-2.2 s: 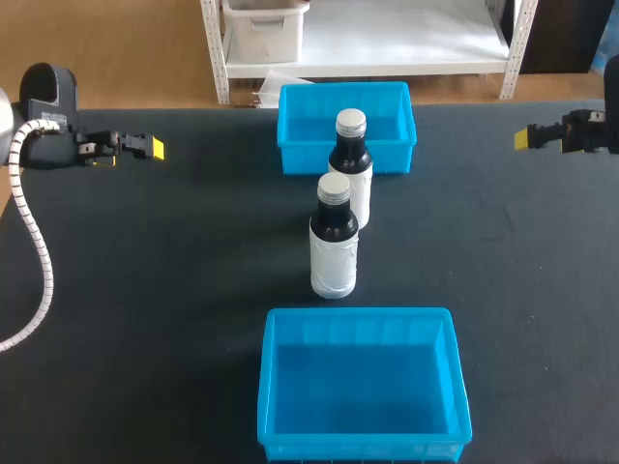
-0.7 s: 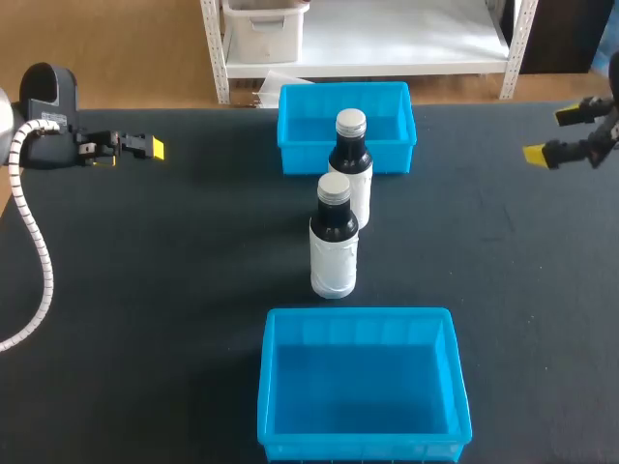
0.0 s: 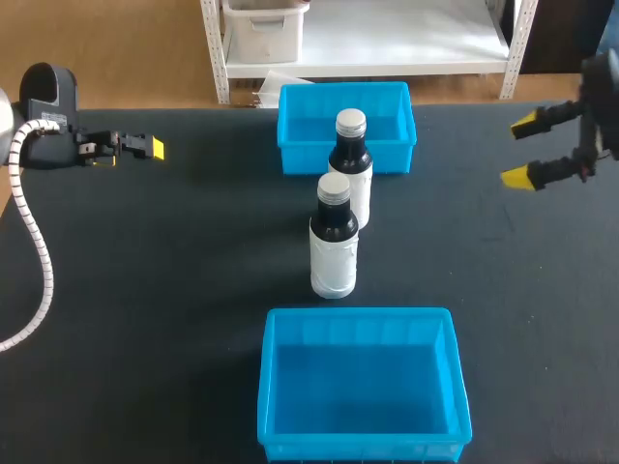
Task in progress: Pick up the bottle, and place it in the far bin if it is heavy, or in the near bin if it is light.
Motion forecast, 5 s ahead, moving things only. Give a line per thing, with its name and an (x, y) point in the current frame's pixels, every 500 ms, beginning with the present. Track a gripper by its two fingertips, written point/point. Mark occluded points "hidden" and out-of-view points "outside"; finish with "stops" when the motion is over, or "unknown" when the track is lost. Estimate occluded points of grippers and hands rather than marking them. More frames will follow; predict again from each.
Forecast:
robot's right gripper: (504, 178)/(512, 135) (462, 196)/(457, 154) (421, 213)/(417, 168) (378, 229)/(372, 183) (354, 234)/(347, 189) (336, 238)/(331, 194) (325, 241)/(322, 197) (319, 236)/(317, 197) (323, 233)/(322, 193) (324, 224)/(323, 201) (322, 223)/(321, 202)

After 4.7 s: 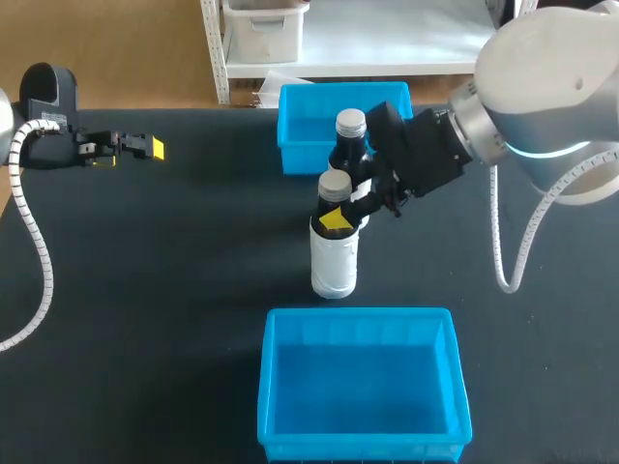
dark bottle with white label: (335, 237) (333, 241) (340, 234) (374, 216) (417, 195) (455, 167) (474, 125) (458, 93) (434, 72) (397, 68) (361, 63)
robot's right gripper: (324, 222)/(323, 201) (321, 224)/(319, 203) (329, 218)/(328, 197) (364, 198)/(364, 177) (408, 179)/(410, 157) (450, 153)/(450, 131) (468, 107)/(469, 86) (462, 68)/(462, 48) (430, 47)/(429, 27) (390, 38)/(388, 19) (352, 46)/(350, 28)

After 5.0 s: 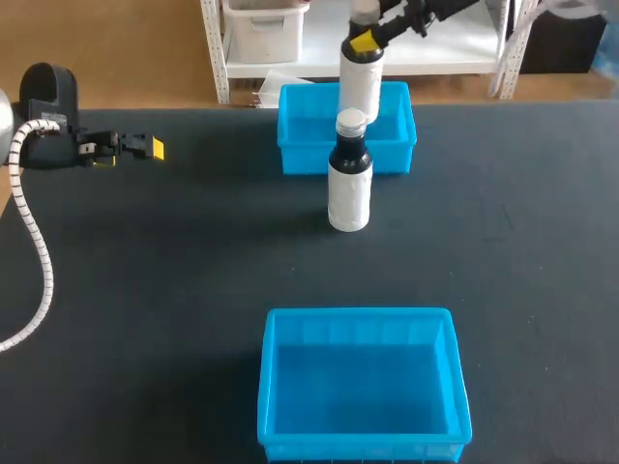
dark bottle with white label: (361, 63) (342, 71) (325, 80) (316, 86) (314, 92) stops
robot's right gripper: (352, 46)/(350, 28) (332, 57)/(331, 40) (313, 63)/(315, 46) (304, 70)/(307, 52) (301, 76)/(305, 60) (302, 81)/(307, 65) (303, 87)/(312, 56) (333, 76)/(343, 43) (396, 73)/(396, 45) (444, 77)/(437, 53) (458, 115)/(444, 90)

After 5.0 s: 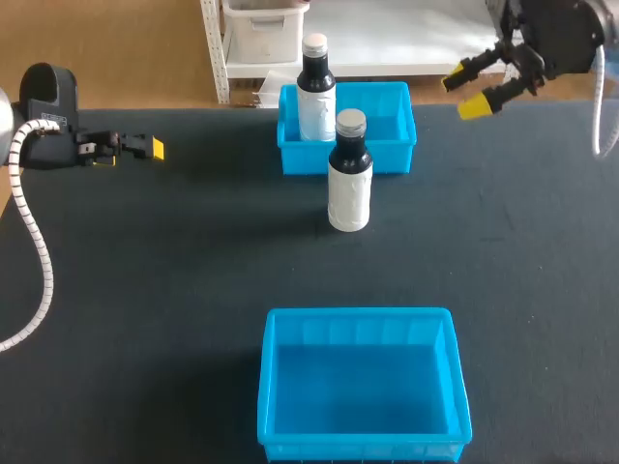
robot's right gripper: (458, 115)/(444, 90) (450, 143)/(440, 112) (418, 148)/(421, 110) (394, 159)/(393, 121) (372, 159)/(369, 123) (356, 164)/(353, 129) (345, 163)/(342, 129) (343, 161)/(340, 131) (340, 160)/(337, 134) (340, 154)/(338, 138) (343, 149)/(341, 132)

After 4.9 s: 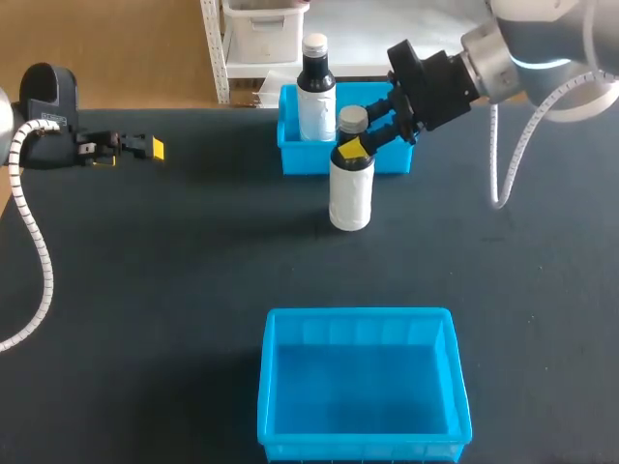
dark bottle with white label: (352, 170) (374, 145) (403, 114) (425, 82) (413, 62) (393, 59) (381, 68) (377, 79) (372, 85) (370, 89) (368, 91)
robot's right gripper: (341, 152)/(339, 135) (363, 126)/(361, 109) (400, 89)/(400, 71) (417, 62)/(418, 44) (406, 36)/(408, 19) (381, 37)/(383, 21) (369, 48)/(370, 34) (367, 60)/(369, 46) (362, 66)/(365, 51) (359, 68)/(362, 54) (358, 71)/(361, 57)

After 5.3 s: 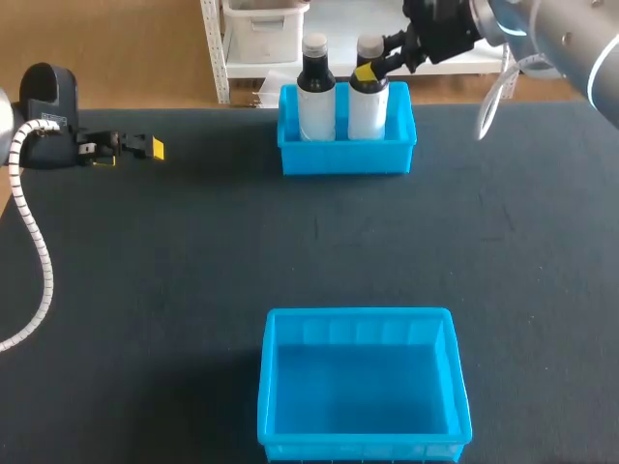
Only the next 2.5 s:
robot's right gripper: (357, 74)/(361, 60) (356, 76)/(360, 62) (356, 78)/(365, 54) (389, 62)/(398, 36) (436, 46)/(443, 19) (468, 60)/(471, 34)

